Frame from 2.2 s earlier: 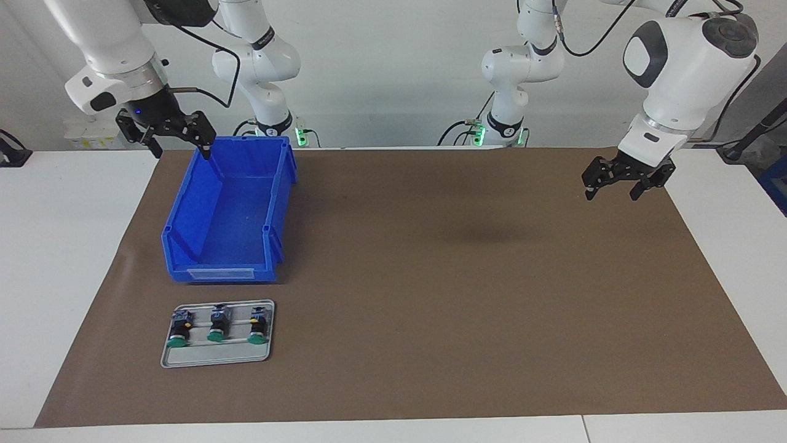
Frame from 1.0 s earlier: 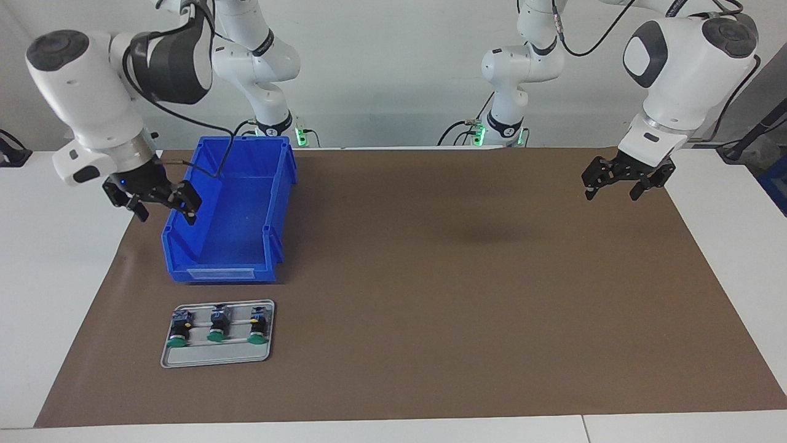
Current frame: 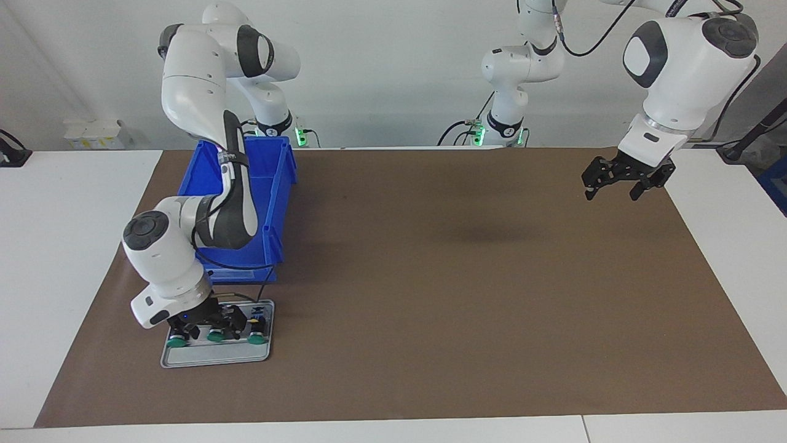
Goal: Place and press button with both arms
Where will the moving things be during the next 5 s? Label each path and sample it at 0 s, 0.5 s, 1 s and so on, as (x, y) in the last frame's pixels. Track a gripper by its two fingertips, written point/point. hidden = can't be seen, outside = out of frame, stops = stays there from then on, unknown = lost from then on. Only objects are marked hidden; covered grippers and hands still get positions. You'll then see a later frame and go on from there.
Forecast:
green-capped push button: (218, 324) (218, 324) (204, 327) (215, 324) (294, 299) (374, 275) (434, 261) (451, 253) stops
robot's left gripper: (592, 196)/(634, 196) (592, 196)/(634, 196) (592, 196)/(634, 196) (592, 196)/(634, 196) (592, 196)/(634, 196) (592, 196)/(634, 196) (591, 194)/(633, 194) (574, 194)/(617, 195) (568, 196)/(612, 201) (559, 205)/(603, 215) (560, 200)/(600, 219)
robot's right gripper: (198, 335)/(237, 336) (205, 324)/(234, 324) (210, 323)/(223, 323) (204, 321)/(214, 328) (290, 296)/(295, 307) (388, 262)/(390, 272) (439, 262)/(443, 271) (456, 250)/(459, 258) stops

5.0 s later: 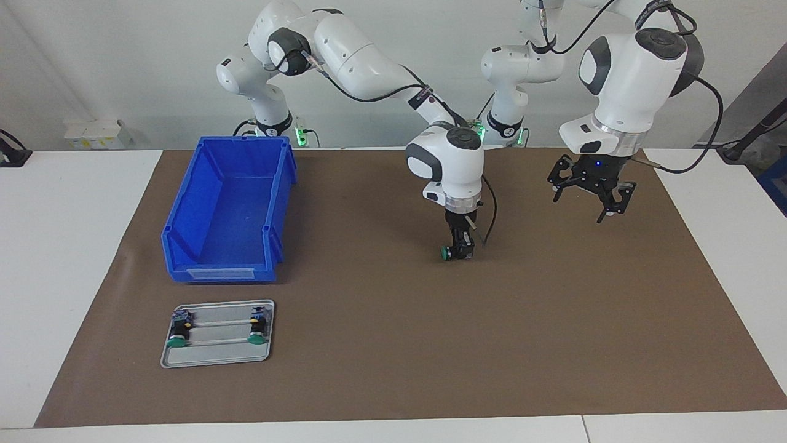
robot's left gripper: (560, 200)/(600, 219) (543, 205)/(575, 228) (483, 229)/(506, 254) (456, 235)/(473, 261) (448, 244)/(466, 269) (445, 247)/(460, 270) (448, 255)/(455, 266) (451, 260)/(452, 262) stops
robot's right gripper: (457, 247)/(462, 258) (439, 238)/(452, 262) (348, 234)/(365, 259) (244, 217)/(269, 239) (180, 187)/(218, 200) (135, 167)/(176, 176) (187, 157)/(230, 163) (156, 148)/(202, 152) stops

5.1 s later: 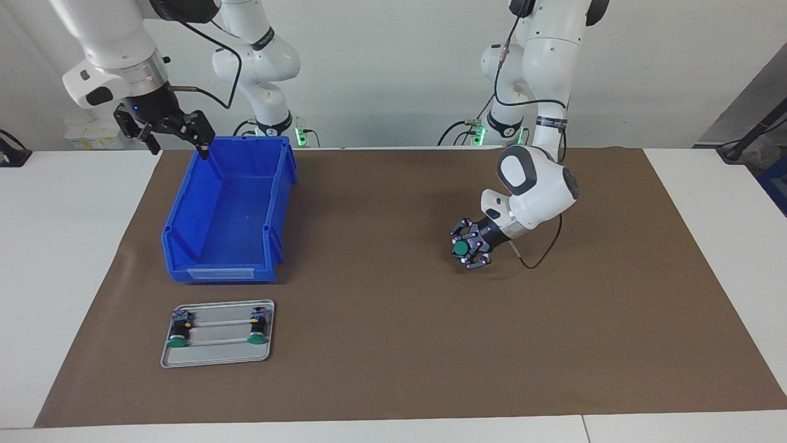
green-capped push button: (464, 251) (462, 247) (461, 242) (461, 237) (465, 232) stops
robot's left gripper: (452, 256)/(453, 259) (451, 253)/(452, 255) (451, 248)/(452, 250) (445, 242)/(446, 245) (452, 234)/(452, 237) (453, 228)/(455, 235) (453, 222)/(456, 238) (456, 212)/(460, 233) (461, 208)/(467, 233) (471, 210)/(478, 240) (484, 207)/(494, 238)

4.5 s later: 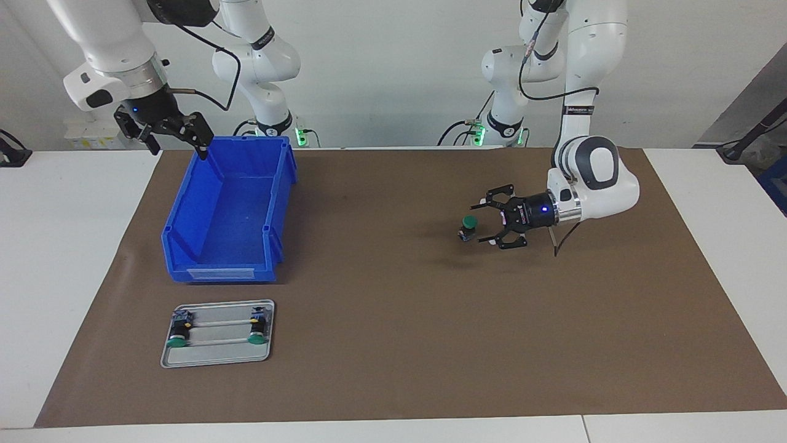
robot's left gripper: (473, 210)/(480, 240) (484, 206)/(495, 237) (462, 206)/(487, 224) (457, 217)/(464, 219) (462, 214)/(462, 214) (466, 221)/(466, 221) (466, 223)/(466, 223) (467, 223)/(468, 223) (504, 224)/(513, 225) (573, 209)/(590, 210) (575, 192)/(606, 194)
robot's right gripper: (158, 151)/(203, 156) (152, 152)/(198, 157) (154, 154)/(199, 159) (154, 154)/(200, 159) (154, 154)/(200, 159) (152, 154)/(198, 159) (152, 154)/(198, 159) (152, 154)/(198, 159) (154, 155)/(199, 160) (231, 179)/(273, 186) (371, 198)/(404, 210)

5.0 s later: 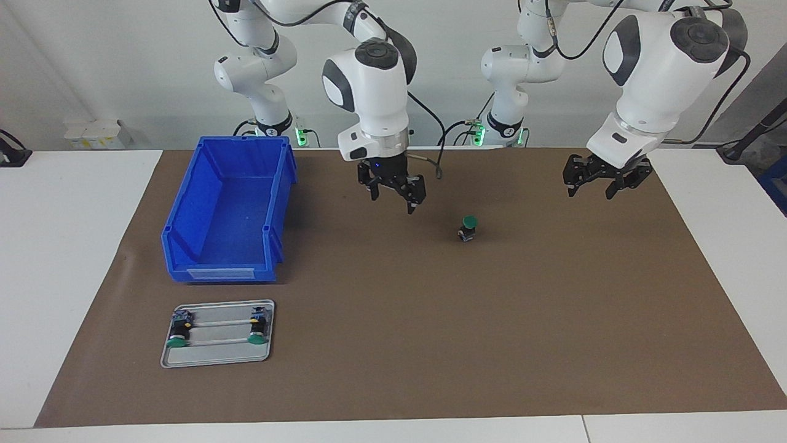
green-capped push button: (467, 229) (467, 229) (467, 229) (467, 229) (462, 231) (419, 228) (327, 210) (261, 205) (243, 224) (230, 240) (235, 243)
robot's right gripper: (379, 200)/(412, 212) (431, 216)/(460, 229) (451, 220)/(480, 232) (461, 222)/(479, 229) (463, 226)/(475, 231) (427, 219)/(442, 224) (325, 196)/(341, 197) (222, 198)/(238, 195) (220, 224)/(235, 218) (222, 239)/(236, 232) (227, 239)/(241, 233)

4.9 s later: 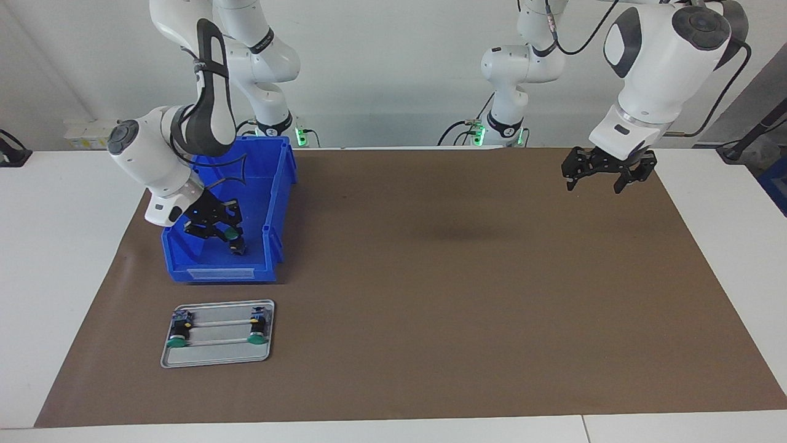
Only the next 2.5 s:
robot's right gripper: (227, 239)/(240, 233) (213, 242)/(245, 232) (190, 238)/(229, 238) (179, 199)/(221, 201) (163, 154)/(207, 157) (156, 152)/(203, 155)

